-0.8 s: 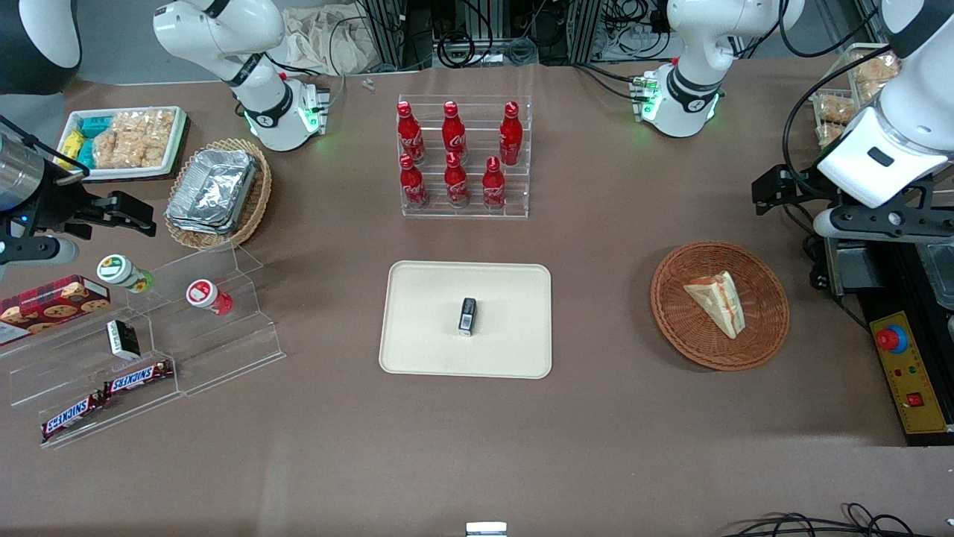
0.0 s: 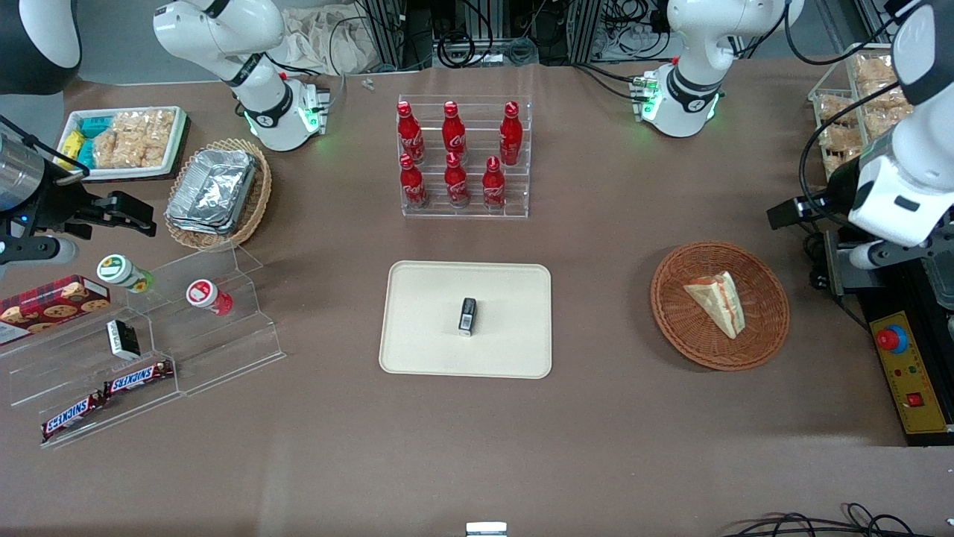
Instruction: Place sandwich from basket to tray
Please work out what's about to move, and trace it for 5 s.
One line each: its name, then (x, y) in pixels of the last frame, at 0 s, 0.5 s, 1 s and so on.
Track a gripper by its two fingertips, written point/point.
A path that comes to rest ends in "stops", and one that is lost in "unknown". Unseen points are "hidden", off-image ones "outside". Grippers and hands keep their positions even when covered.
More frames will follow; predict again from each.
triangular wrapped sandwich: (718, 301) (718, 301) (718, 301) (718, 301) (723, 301) (733, 296) (696, 285) (612, 297) (552, 310) (529, 316) (528, 316)
gripper: (775, 234)/(832, 218) (762, 262)/(807, 241) (740, 285)/(776, 261) (716, 303)/(746, 279) (712, 307)/(731, 291) (731, 298)/(742, 289) (702, 280)/(711, 276) (602, 280)/(610, 279) (538, 297)/(545, 297) (529, 309)/(536, 309) (515, 313)/(546, 314)

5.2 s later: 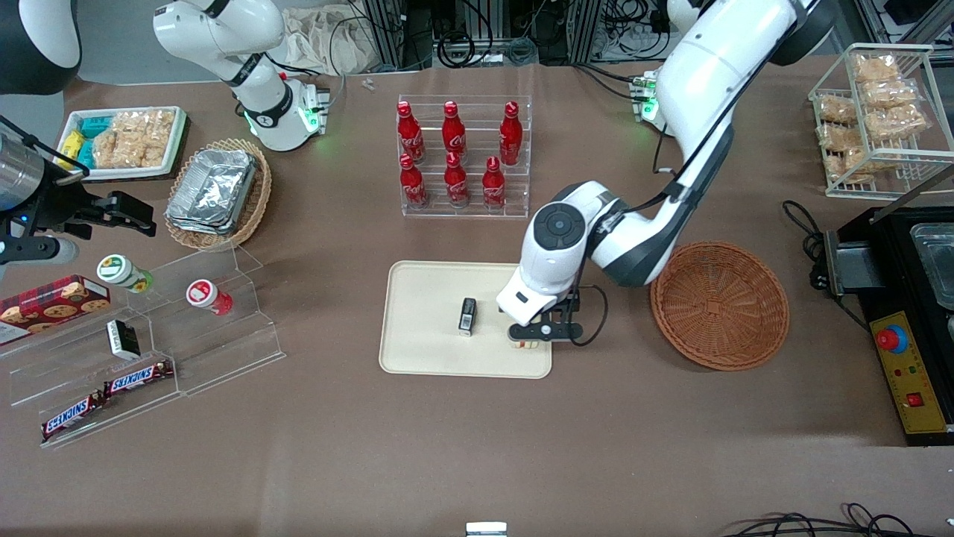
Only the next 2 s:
gripper: (515, 321)/(558, 320) (579, 333)/(628, 324) (652, 297)/(707, 291) (722, 245)/(784, 239) (757, 212)/(820, 207)

